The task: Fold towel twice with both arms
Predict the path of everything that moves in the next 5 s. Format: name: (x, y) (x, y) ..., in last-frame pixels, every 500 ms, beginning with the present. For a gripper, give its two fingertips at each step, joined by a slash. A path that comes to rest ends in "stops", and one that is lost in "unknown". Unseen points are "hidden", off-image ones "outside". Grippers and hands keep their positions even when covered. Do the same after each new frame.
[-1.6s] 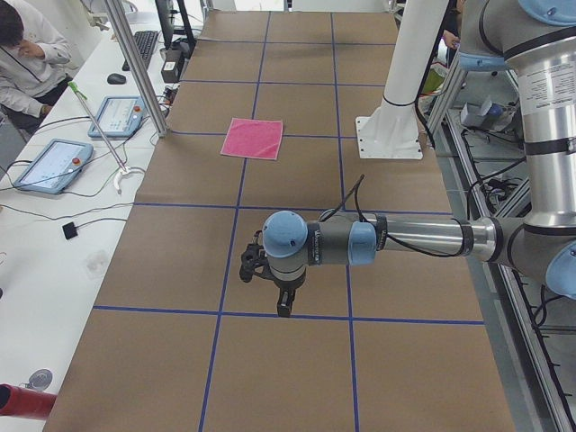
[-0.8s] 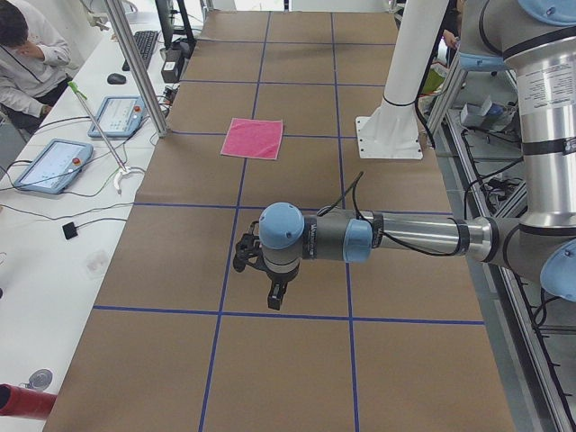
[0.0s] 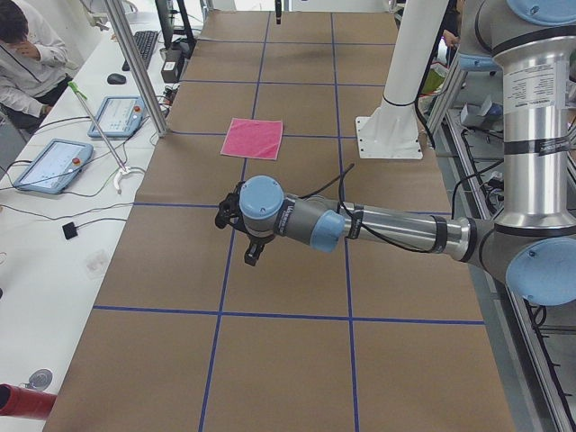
robot's left gripper: (255, 256)/(268, 228) (245, 221)/(255, 196) (249, 197)/(254, 174) (252, 189)/(254, 168) (255, 186)/(255, 166) (259, 180)/(258, 161) (260, 179)/(259, 159) (261, 179)/(260, 159) (261, 179)/(260, 159) (262, 179)/(261, 160) (265, 176)/(263, 156)
robot's right gripper: (280, 26)/(279, 19) (274, 45)/(276, 39) (270, 69)/(275, 63) (272, 88)/(280, 82) (273, 98)/(284, 93) (273, 109)/(285, 106) (278, 118)/(287, 116) (280, 123)/(285, 121) (280, 123)/(284, 122) (282, 122)/(282, 122) (279, 119)/(279, 119)

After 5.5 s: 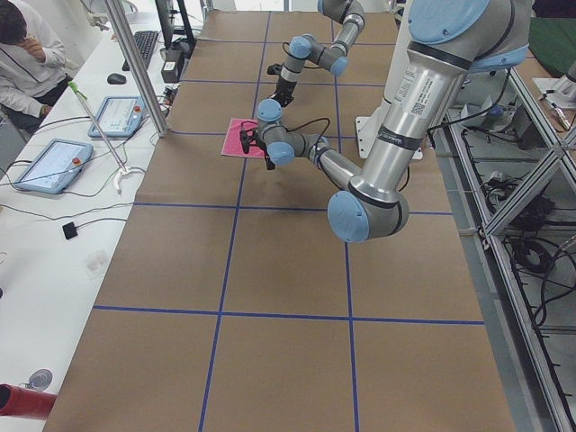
robot's left gripper: (269, 169)/(265, 150) (272, 163)/(267, 145) (275, 161)/(270, 143) (280, 154)/(274, 136) (285, 151)/(280, 133) (285, 151)/(283, 133) (283, 152)/(281, 134) (280, 151)/(279, 133) stops
robot's right gripper: (275, 115)/(275, 115) (272, 112)/(272, 112) (269, 108)/(269, 108) (267, 105)/(267, 105) (265, 103)/(265, 103) stops

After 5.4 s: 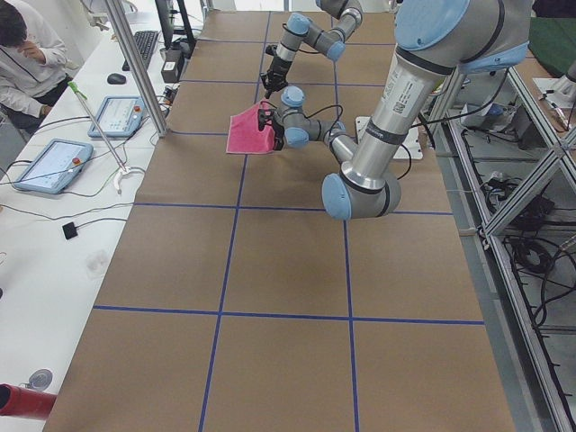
robot's left gripper: (274, 149)/(274, 132) (274, 152)/(275, 136) (276, 150)/(277, 136) (277, 148)/(277, 140) (277, 147)/(277, 141) (277, 146)/(278, 141) (278, 145)/(278, 141) (278, 143)/(278, 142) (282, 138)/(282, 138) (285, 135)/(285, 134) (281, 132)/(281, 132)
robot's right gripper: (267, 99)/(267, 99) (267, 99)/(267, 99) (267, 99)/(267, 99) (267, 99)/(267, 99) (267, 99)/(267, 99) (267, 99)/(267, 99) (267, 99)/(267, 99) (267, 99)/(267, 99) (270, 98)/(270, 98) (287, 104)/(287, 104) (285, 103)/(285, 103)

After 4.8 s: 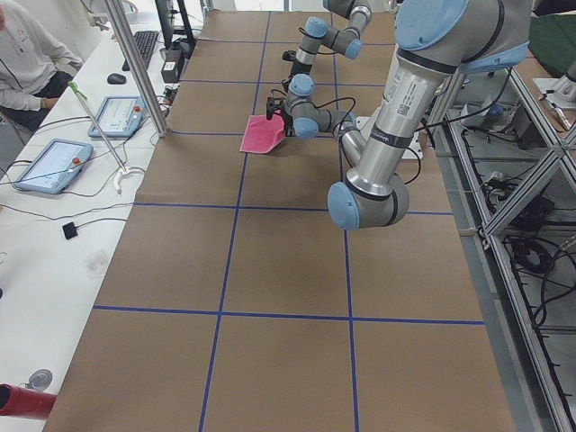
pink and grey towel: (265, 131) (262, 131) (259, 131) (258, 131) stops
robot's left gripper: (285, 133)/(285, 132) (273, 131)/(273, 130) (259, 128)/(259, 128) (251, 135)/(251, 134) (250, 137)/(250, 136) (248, 137)/(248, 137) (246, 139)/(246, 138) (236, 138)/(236, 129) (238, 144)/(239, 126) (245, 151)/(241, 131) (256, 153)/(248, 136)
robot's right gripper: (289, 104)/(289, 104) (279, 100)/(279, 100) (269, 103)/(269, 103) (264, 103)/(264, 103) (262, 104)/(262, 104) (259, 105)/(259, 105) (256, 108)/(256, 108) (248, 104)/(256, 103) (249, 100)/(262, 95) (254, 89)/(263, 82) (258, 75)/(262, 66)

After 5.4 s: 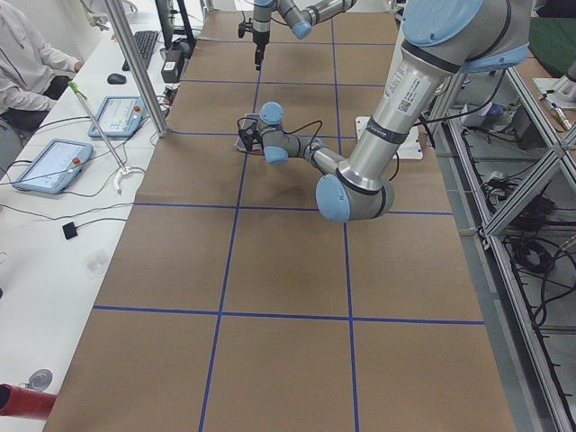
pink and grey towel: (254, 133) (254, 133) (254, 133) (254, 133) (254, 133) (260, 143) (267, 154) (268, 149) (270, 144) (271, 139) (267, 136)
robot's left gripper: (264, 154)/(256, 138) (265, 154)/(260, 145) (264, 153)/(261, 147) (264, 152)/(262, 148) (263, 148)/(263, 148) (268, 151)/(268, 151) (279, 165)/(279, 165) (279, 156)/(279, 156) (280, 133)/(280, 133) (276, 121)/(276, 121) (265, 118)/(265, 118)

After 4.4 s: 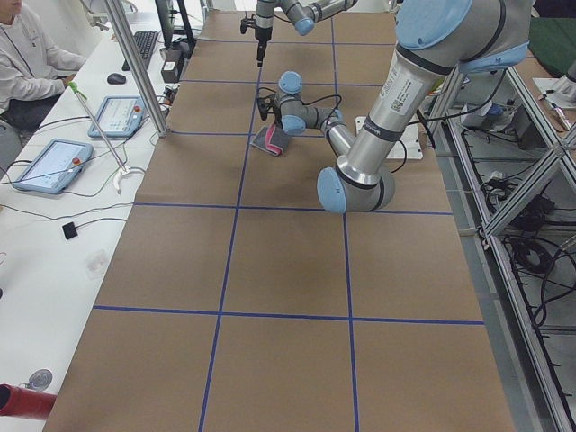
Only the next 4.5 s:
robot's left gripper: (277, 123)/(277, 123) (268, 118)/(268, 118) (260, 118)/(260, 118) (257, 118)/(257, 118) (254, 118)/(254, 118) (253, 120)/(252, 116) (258, 121)/(253, 106) (268, 127)/(267, 111) (269, 145)/(273, 130) (260, 181)/(270, 165)
robot's right gripper: (261, 68)/(264, 58) (261, 68)/(264, 58) (261, 68)/(264, 58) (261, 68)/(264, 59) (261, 68)/(264, 59) (261, 69)/(264, 59) (261, 69)/(264, 59) (263, 65)/(265, 55) (266, 44)/(265, 34) (275, 18)/(272, 7)

